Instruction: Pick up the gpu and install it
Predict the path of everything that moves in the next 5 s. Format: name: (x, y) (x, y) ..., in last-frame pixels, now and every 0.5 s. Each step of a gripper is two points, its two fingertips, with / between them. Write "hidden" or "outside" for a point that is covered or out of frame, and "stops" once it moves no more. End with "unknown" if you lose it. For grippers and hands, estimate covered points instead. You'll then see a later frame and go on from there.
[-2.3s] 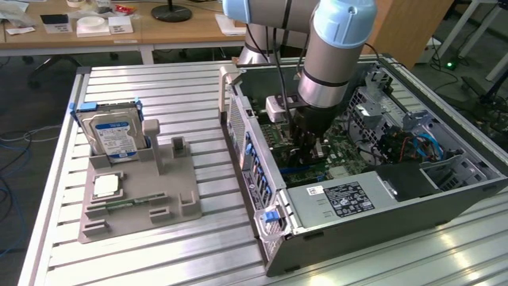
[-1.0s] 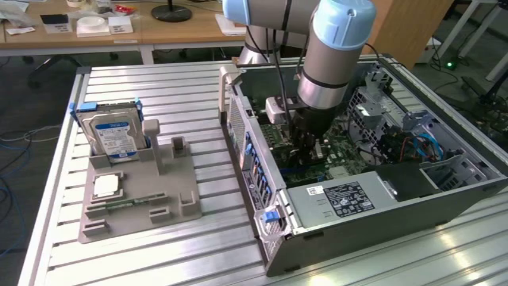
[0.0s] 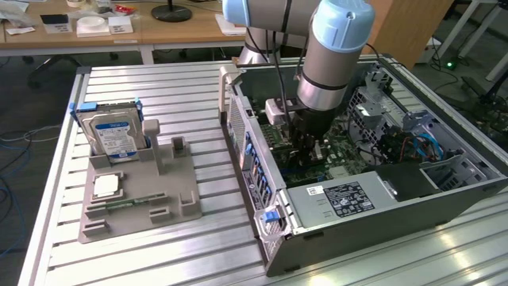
gripper: (295, 162)/(298, 168) (295, 162)/(298, 169) (294, 163)/(297, 170) (294, 164)/(297, 170) (294, 164)/(297, 170) (294, 164)/(297, 170) (294, 163)/(297, 170) (294, 161)/(298, 170) (296, 156)/(300, 165) (299, 149)/(303, 158) (300, 144)/(305, 154)

